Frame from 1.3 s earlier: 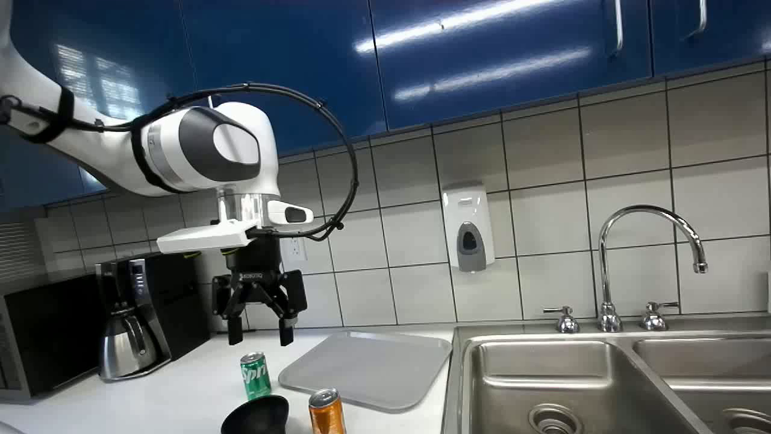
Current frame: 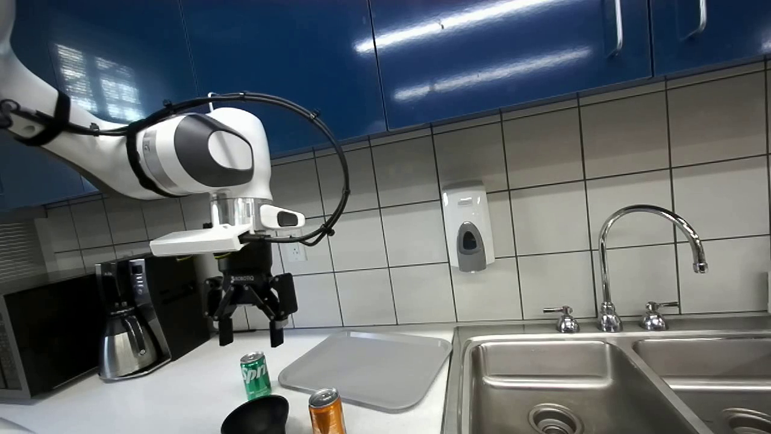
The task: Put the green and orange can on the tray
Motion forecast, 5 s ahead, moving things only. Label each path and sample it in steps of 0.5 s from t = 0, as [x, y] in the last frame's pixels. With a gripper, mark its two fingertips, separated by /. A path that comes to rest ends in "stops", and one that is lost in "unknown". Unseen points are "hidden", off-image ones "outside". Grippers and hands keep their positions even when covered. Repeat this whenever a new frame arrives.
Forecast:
gripper: [279, 345]/[229, 345] [224, 359]/[183, 357] [209, 354]/[177, 352] [228, 350]/[199, 350] [245, 348]/[219, 347] [260, 350]/[235, 348] [263, 354]/[238, 352] [265, 358]/[240, 356] [267, 364]/[242, 363] [266, 375]/[240, 374] [267, 376]/[241, 375]

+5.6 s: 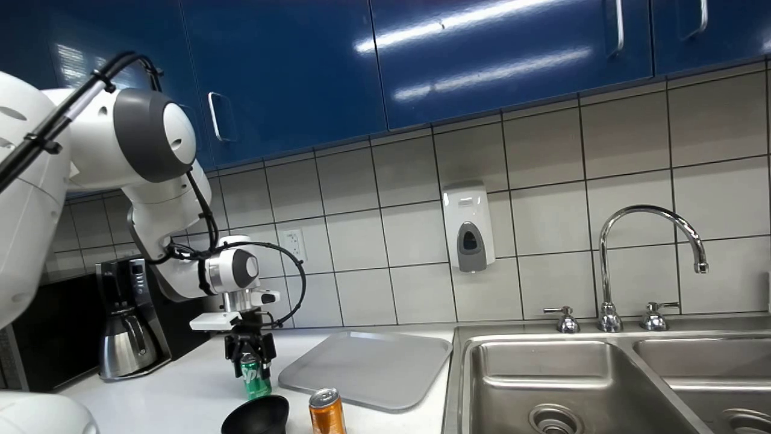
green soda can: [255, 376] [254, 376] [254, 372] [268, 351] [290, 336] [304, 348] [308, 353] stops
gripper: [266, 377]/[241, 376] [262, 381]/[244, 380] [262, 377]/[244, 377] [273, 354]/[255, 354] [298, 337]/[282, 337] [310, 351]/[294, 351] [314, 355]/[299, 354] [318, 349]/[296, 348] [320, 339]/[299, 338] [316, 327]/[295, 326] [299, 335]/[277, 335]

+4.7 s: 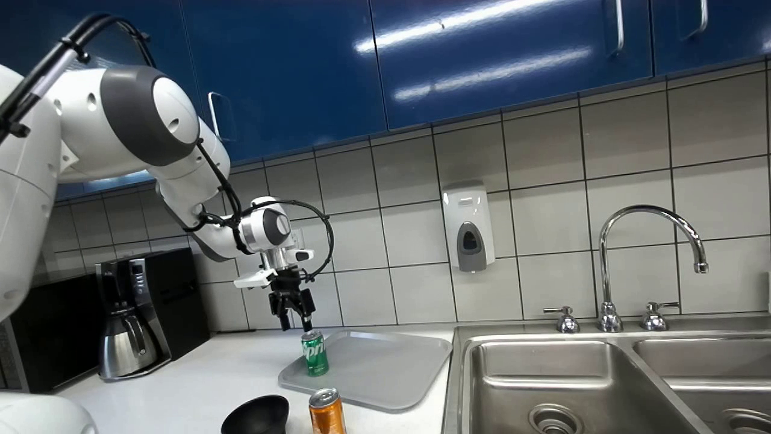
gripper: [309, 330]/[287, 330] [294, 339]/[270, 339] [303, 339]/[276, 340] [344, 325]/[309, 327] [358, 330]/[321, 332] [364, 344]/[323, 345] [360, 363]/[316, 365] [356, 380]/[312, 383] [352, 390]/[307, 393] [352, 400]/[307, 404] [351, 407]/[306, 411]

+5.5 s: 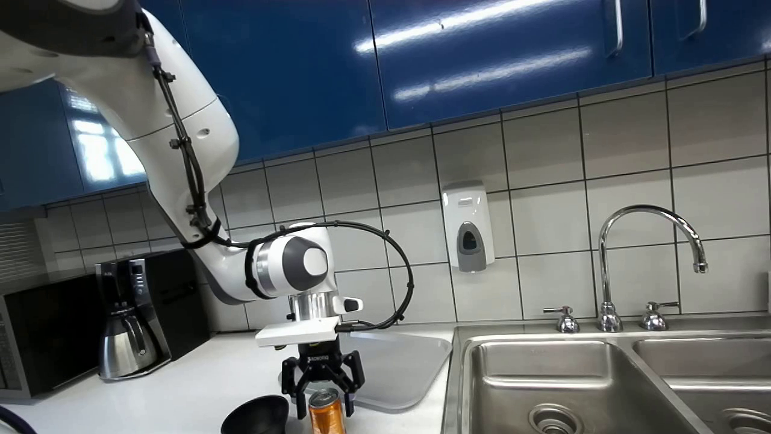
orange soda can: [328, 418] [328, 418] [328, 418] [328, 416] [336, 384] [346, 362] [355, 349] [359, 355] [359, 359] [362, 362] [363, 364]
gripper: [350, 414]/[304, 418] [350, 422]/[305, 426] [346, 428]/[311, 431] [344, 428]/[313, 431] [350, 390]/[321, 393] [359, 353]/[333, 357] [368, 352]/[343, 356] [371, 357]/[346, 360] [371, 361]/[347, 364] [373, 365]/[349, 368] [377, 362]/[346, 366]

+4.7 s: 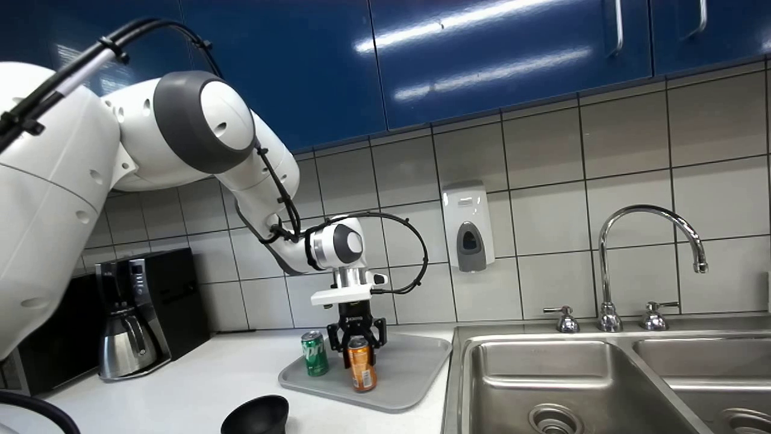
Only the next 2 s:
gripper: [374, 366]/[350, 369] [380, 358]/[345, 362] [380, 344]/[345, 348] [373, 344]/[336, 348] [359, 363]/[318, 366]

